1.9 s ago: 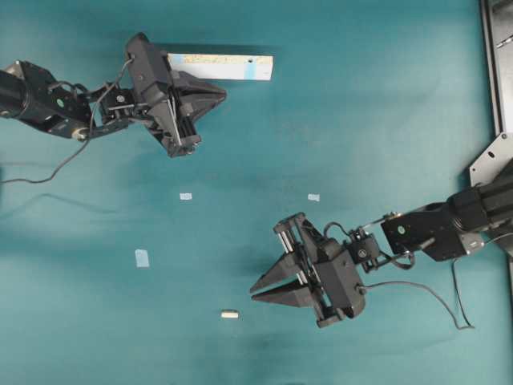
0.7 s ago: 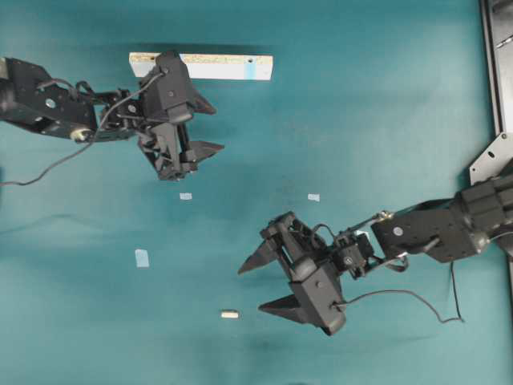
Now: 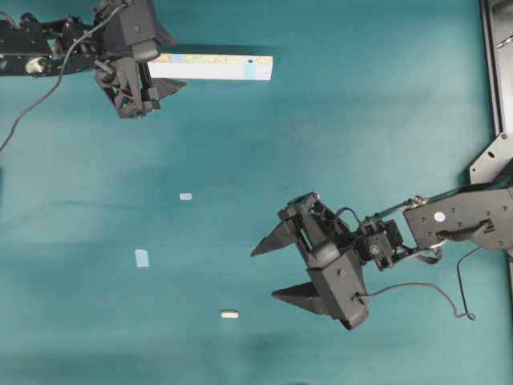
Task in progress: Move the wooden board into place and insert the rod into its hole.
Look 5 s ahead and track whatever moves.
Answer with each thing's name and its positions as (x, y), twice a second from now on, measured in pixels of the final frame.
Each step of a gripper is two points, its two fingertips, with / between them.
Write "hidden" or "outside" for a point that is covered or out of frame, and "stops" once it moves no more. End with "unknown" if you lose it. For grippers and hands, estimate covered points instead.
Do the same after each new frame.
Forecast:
long white wooden board with holes: (201, 67) (201, 67) (201, 67) (201, 67) (203, 69) (211, 71) (240, 82) (275, 109) (298, 134) (319, 157) (339, 181)
robot's left gripper: (174, 38)/(188, 90) (175, 40)/(185, 91) (183, 42)/(192, 91) (185, 55)/(191, 83) (187, 64)/(190, 78) (191, 65)/(194, 80) (215, 79)/(217, 95) (249, 104)/(251, 121) (294, 143)/(295, 159) (313, 170)/(314, 186) (316, 178)/(318, 193)
robot's right gripper: (278, 307)/(253, 252) (278, 307)/(254, 250) (280, 298)/(258, 241) (280, 295)/(258, 238) (276, 294)/(254, 235) (272, 279)/(252, 214) (286, 257)/(269, 188) (299, 249)/(282, 178) (308, 247)/(292, 175) (315, 245)/(299, 173) (317, 245)/(301, 174)

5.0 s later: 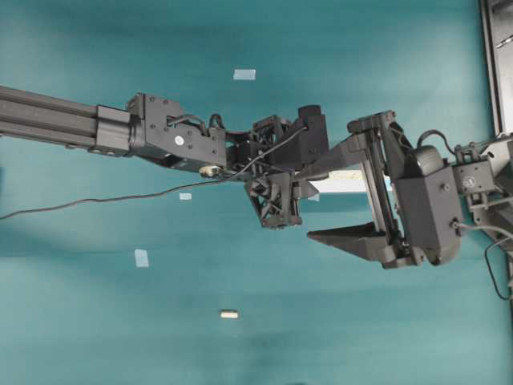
long white wooden board with holes: (339, 181) (342, 189) (341, 195) stops
robot's left gripper: (316, 178)/(318, 193) (322, 188)/(323, 203) (321, 190)/(323, 205) (322, 177)/(327, 222) (289, 175)/(293, 219) (286, 171)/(289, 216) (287, 172)/(289, 216) (285, 172)/(286, 216) (281, 172)/(282, 216) (276, 173)/(277, 216) (275, 173)/(277, 216)
robot's right gripper: (317, 245)/(301, 174) (319, 240)/(303, 170) (319, 240)/(304, 169) (319, 239)/(304, 169) (319, 239)/(304, 169) (321, 244)/(307, 176) (295, 280)/(290, 216) (255, 318)/(255, 258) (225, 326)/(230, 270) (217, 344)/(220, 290) (219, 341)/(223, 294)

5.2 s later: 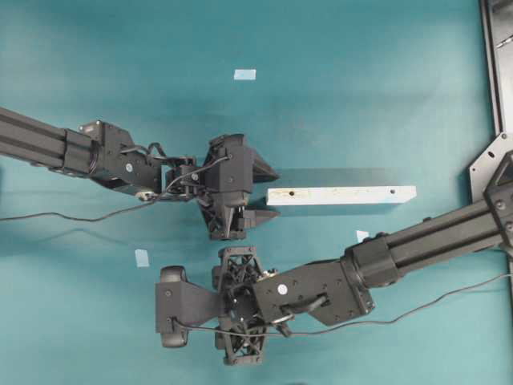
short wooden rod: hidden hidden hidden hidden hidden hidden hidden (244, 232) (266, 212) (288, 196) (294, 191)
robot's left gripper: (276, 173)/(277, 216) (275, 173)/(276, 216) (274, 173)/(275, 216) (275, 173)/(276, 216) (274, 173)/(275, 216) (274, 174)/(275, 215) (272, 174)/(273, 215) (272, 176)/(273, 216) (275, 179)/(275, 220) (282, 183)/(282, 224) (285, 195)/(286, 211)
robot's right gripper: (218, 336)/(222, 297) (218, 332)/(222, 301) (219, 335)/(223, 307) (219, 335)/(223, 311) (216, 333)/(219, 318) (219, 325)/(220, 319) (212, 289)/(212, 282) (224, 252)/(223, 245) (273, 210)/(273, 203) (293, 203)/(292, 197) (295, 193)/(295, 187)

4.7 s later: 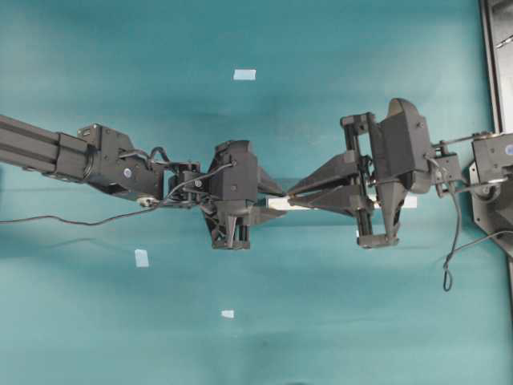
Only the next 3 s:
short wooden rod: (292, 197) (296, 187) (293, 189) (289, 190) (285, 191) stops
robot's right gripper: (295, 200)/(295, 194) (300, 189)/(299, 183) (301, 187)/(300, 181) (291, 192)/(291, 187) (287, 194)/(286, 189) stops

